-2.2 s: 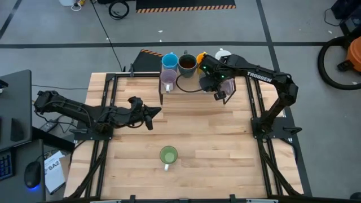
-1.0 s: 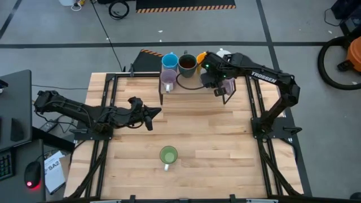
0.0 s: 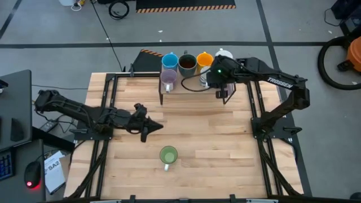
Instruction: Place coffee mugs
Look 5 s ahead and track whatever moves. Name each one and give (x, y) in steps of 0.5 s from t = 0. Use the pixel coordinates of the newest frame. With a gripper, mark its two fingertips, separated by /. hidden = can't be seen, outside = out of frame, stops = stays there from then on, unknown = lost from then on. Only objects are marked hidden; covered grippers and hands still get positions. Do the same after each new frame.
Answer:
green mug with white handle: (169, 156) (169, 156) (169, 156) (169, 156) (169, 156) (169, 156) (169, 156) (169, 156) (169, 155) hidden (182, 125)
robot's left gripper: (164, 127)/(164, 127) (157, 144)/(157, 144) (158, 155)/(158, 156) (161, 159)/(161, 160) (163, 164)/(162, 169) (166, 162)/(165, 167) (166, 159)/(164, 167) (167, 160)/(164, 167) (168, 159)/(166, 164) (169, 157)/(168, 158) (179, 141)/(179, 142)
robot's right gripper: (211, 81)/(211, 75) (209, 88)/(209, 82) (204, 101)/(205, 95) (200, 104)/(201, 98) (200, 107)/(201, 101) (200, 109)/(201, 103) (201, 109)/(201, 103) (201, 109)/(201, 103) (200, 109)/(201, 103) (200, 109)/(201, 103) (208, 104)/(209, 98)

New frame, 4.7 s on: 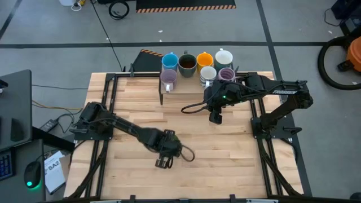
green mug with white handle: hidden (182, 125) (185, 111) (188, 97) (189, 91) (187, 95) (186, 98) stops
robot's left gripper: (171, 152)/(171, 153) (182, 132)/(182, 133) (186, 110)/(186, 111) (190, 98)/(190, 99) (189, 96)/(189, 97) (186, 101)/(185, 102) (185, 102)/(185, 103) (184, 103)/(184, 104) (185, 105)/(184, 106) stops
robot's right gripper: (202, 108)/(203, 103) (212, 100)/(214, 94) (215, 97)/(217, 91) (216, 96)/(218, 91) (216, 93)/(218, 88) (212, 100)/(214, 94) (193, 113)/(194, 108) (187, 113)/(189, 107) (181, 115)/(182, 109) stops

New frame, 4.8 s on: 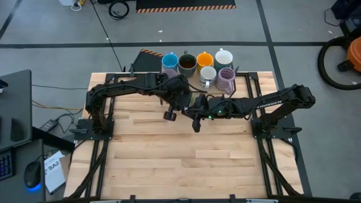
green mug with white handle: (187, 99) (186, 98) (186, 97) (190, 89) (189, 86) (187, 85) (187, 87) (185, 82) stops
robot's left gripper: (185, 105)/(184, 107) (184, 101)/(182, 107) (175, 91)/(174, 98) (171, 85)/(171, 91) stops
robot's right gripper: (181, 113)/(182, 111) (181, 113)/(182, 111) (181, 111)/(181, 109) (183, 103)/(183, 101) (179, 103)/(180, 101) (179, 98)/(180, 96) (179, 99)/(179, 97) (175, 94)/(176, 93) (175, 95)/(175, 93) (176, 92)/(176, 90) (176, 90)/(177, 89)

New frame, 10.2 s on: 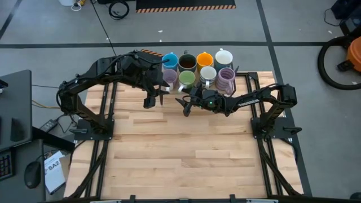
robot's left gripper: (169, 87)/(169, 93) (169, 87)/(169, 93) (169, 87)/(169, 93) (166, 81)/(166, 87) (162, 76)/(162, 83) stops

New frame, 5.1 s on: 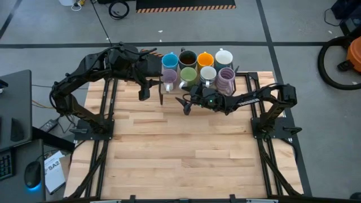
robot's left gripper: (163, 75)/(163, 82) (168, 91)/(168, 97) (179, 104)/(180, 109) (180, 100)/(184, 104) (186, 112)/(191, 116) (186, 99)/(192, 102) (182, 93)/(189, 95) (181, 89)/(188, 91) (182, 84)/(188, 86) stops
robot's right gripper: (175, 97)/(181, 87) (183, 99)/(189, 88) (197, 98)/(204, 86) (199, 101)/(205, 89) (202, 101)/(208, 89) (203, 101)/(208, 89) (206, 97)/(212, 85) stops

